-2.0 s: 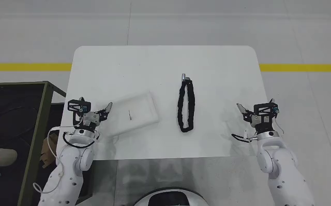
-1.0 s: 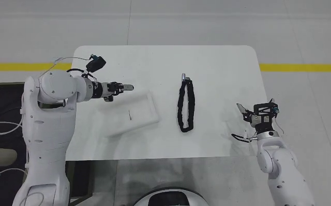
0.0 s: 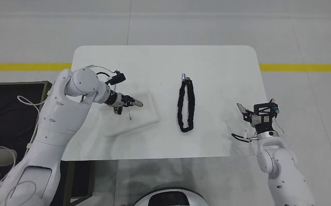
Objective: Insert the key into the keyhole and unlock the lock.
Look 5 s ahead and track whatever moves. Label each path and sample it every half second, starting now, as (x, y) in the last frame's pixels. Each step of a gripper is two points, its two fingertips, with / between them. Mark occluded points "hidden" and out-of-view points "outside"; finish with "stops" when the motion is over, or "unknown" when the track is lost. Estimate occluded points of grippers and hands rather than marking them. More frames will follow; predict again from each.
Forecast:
small metal key: (130, 115) (130, 115) (130, 115) (130, 115) (129, 115) (130, 115) (123, 114) (122, 96) (122, 81) (121, 83) (120, 83)
robot's left gripper: (120, 109)/(143, 104) (121, 113)/(139, 110) (123, 116)/(136, 113) (123, 115)/(133, 112) (124, 115)/(131, 113) (128, 114)/(128, 114) (123, 109)/(123, 109) (123, 88)/(123, 88) (118, 83)/(118, 83) stops
robot's right gripper: (236, 105)/(271, 100) (236, 105)/(271, 100) (236, 105)/(271, 100) (236, 105)/(271, 100) (236, 105)/(271, 100) (236, 105)/(271, 100) (236, 105)/(271, 100) (236, 105)/(271, 100) (236, 105)/(271, 100) (207, 101)/(234, 94) (167, 96)/(193, 93)

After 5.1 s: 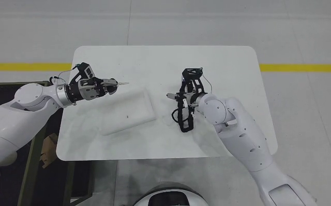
small metal key: (120, 83) (120, 83) (120, 83) (120, 83) (120, 83) (120, 83) (120, 83) (128, 88) (142, 97) (151, 100) (152, 99)
black chain lock: (186, 105) (186, 105) (186, 105) (186, 103) (188, 101) (194, 101) (200, 101) (197, 106) (189, 112) (183, 113) (181, 111)
robot's left gripper: (118, 83)/(118, 83) (118, 83)/(118, 83) (118, 83)/(118, 83) (118, 83)/(118, 83) (118, 83)/(118, 83) (118, 83)/(118, 83) (118, 83)/(118, 83) (131, 88)/(131, 87) (134, 87)/(134, 87) (147, 99)/(147, 99) (148, 96)/(148, 96)
robot's right gripper: (167, 96)/(193, 93) (165, 90)/(190, 91) (168, 88)/(186, 87) (176, 88)/(185, 87) (178, 73)/(178, 73) (194, 78)/(194, 78) (206, 95)/(206, 95) (190, 105)/(190, 105) (187, 108)/(186, 108) (183, 103)/(183, 103) (183, 100)/(183, 100)

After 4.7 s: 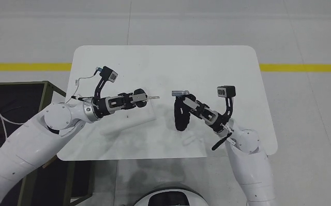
small metal key: (151, 98) (152, 100) (154, 102) (156, 104) (157, 106) (158, 107) (159, 104) (160, 103) (160, 105) (160, 106) (160, 102)
black chain lock: (182, 110) (180, 113) (176, 118) (176, 119) (176, 119) (174, 120) (177, 118) (178, 118) (176, 119) (177, 118) (178, 116)
robot's left gripper: (147, 96)/(147, 96) (148, 97)/(148, 97) (150, 101)/(150, 101) (152, 102)/(152, 102) (154, 104)/(154, 104) (155, 105)/(155, 105) (153, 103)/(148, 98) (153, 105)/(148, 101) (155, 106)/(155, 106) (157, 107)/(157, 107) (156, 101)/(156, 101)
robot's right gripper: (183, 100)/(183, 100) (182, 102)/(182, 102) (177, 108)/(177, 108) (175, 110)/(175, 110) (174, 112)/(174, 112) (173, 112)/(173, 112) (177, 108)/(177, 108) (178, 108)/(178, 108) (176, 110)/(176, 110) (177, 110)/(177, 110) (177, 107)/(177, 107)

